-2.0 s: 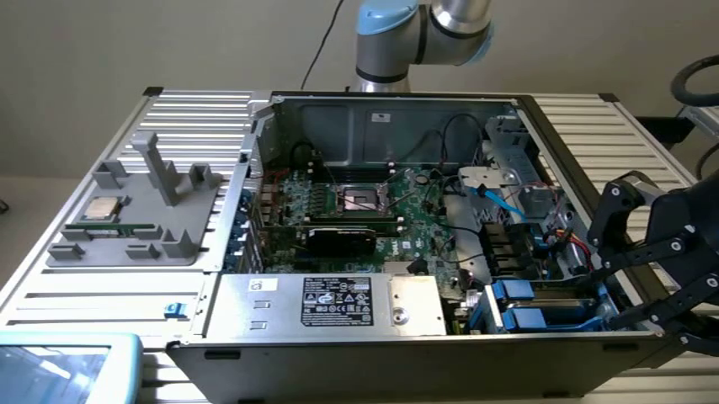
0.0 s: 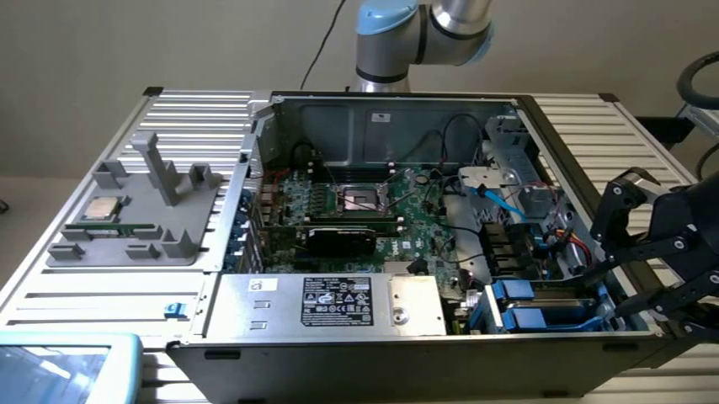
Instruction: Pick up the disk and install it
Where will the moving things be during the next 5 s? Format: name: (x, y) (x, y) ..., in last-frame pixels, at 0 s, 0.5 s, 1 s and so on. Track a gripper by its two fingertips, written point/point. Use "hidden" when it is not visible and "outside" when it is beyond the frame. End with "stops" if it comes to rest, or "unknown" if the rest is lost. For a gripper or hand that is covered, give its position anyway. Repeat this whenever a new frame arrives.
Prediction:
gripper: (623, 307)/(593, 275) (617, 312)/(588, 281) (613, 316)/(584, 285) (610, 315)/(581, 284) (604, 310)/(577, 280) (607, 309)/(580, 279) (604, 304)/(578, 275) (603, 305)/(577, 276) (600, 305)/(575, 277) stops

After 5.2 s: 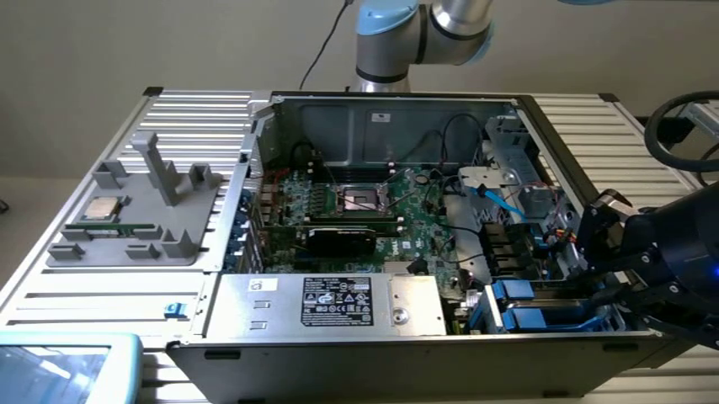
gripper: (594, 299)/(577, 279) (594, 299)/(576, 280) (593, 300)/(575, 280) (592, 300)/(575, 281) (589, 296)/(579, 285) (588, 295)/(580, 286) (586, 293)/(581, 288) (588, 291)/(583, 286) (592, 288)/(587, 283) (596, 296)/(590, 290) (596, 296)/(591, 291)

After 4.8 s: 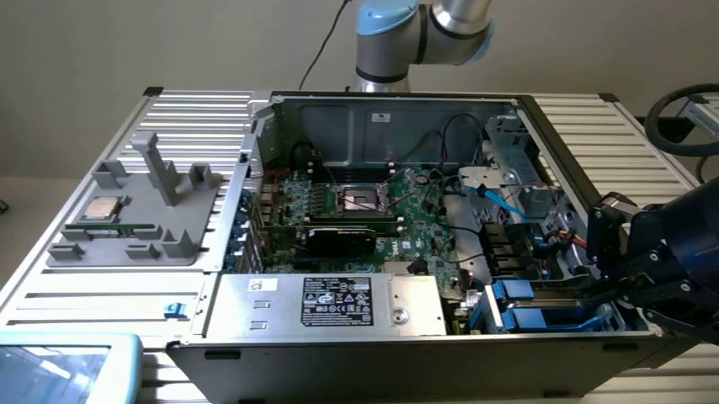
gripper: (596, 296)/(590, 291) (598, 298)/(593, 293) (602, 307)/(597, 301) (602, 307)/(596, 302) (601, 310)/(595, 304) (595, 300)/(589, 294) stops

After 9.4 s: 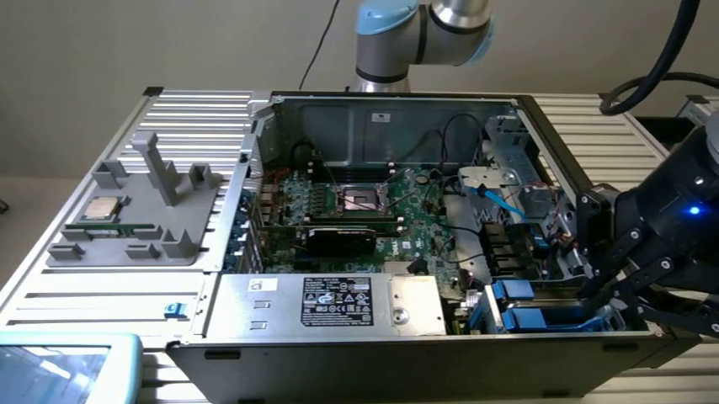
gripper: (592, 304)/(587, 298) (596, 304)/(591, 298) (599, 309)/(594, 302) (599, 309)/(594, 303) (600, 309)/(595, 303) (600, 309)/(596, 303) (600, 309)/(595, 303) (591, 310)/(586, 303) (581, 309)/(577, 303) stops

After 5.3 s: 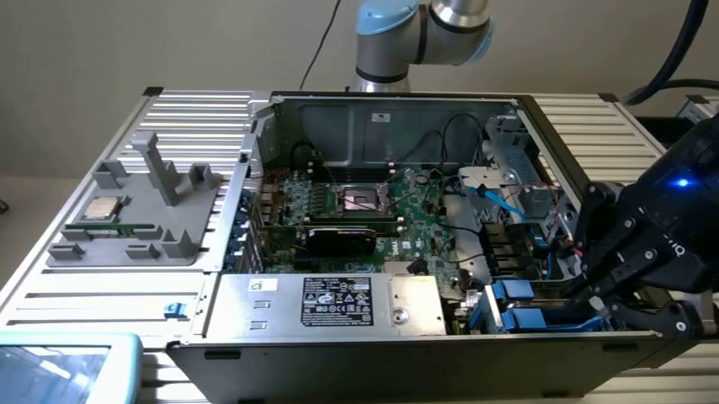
gripper: (575, 308)/(572, 301) (575, 307)/(572, 300) (575, 307)/(572, 300) (574, 307)/(572, 300) (570, 304)/(568, 297) (565, 295)/(563, 289) (565, 289)/(563, 283) (569, 287)/(567, 281) stops

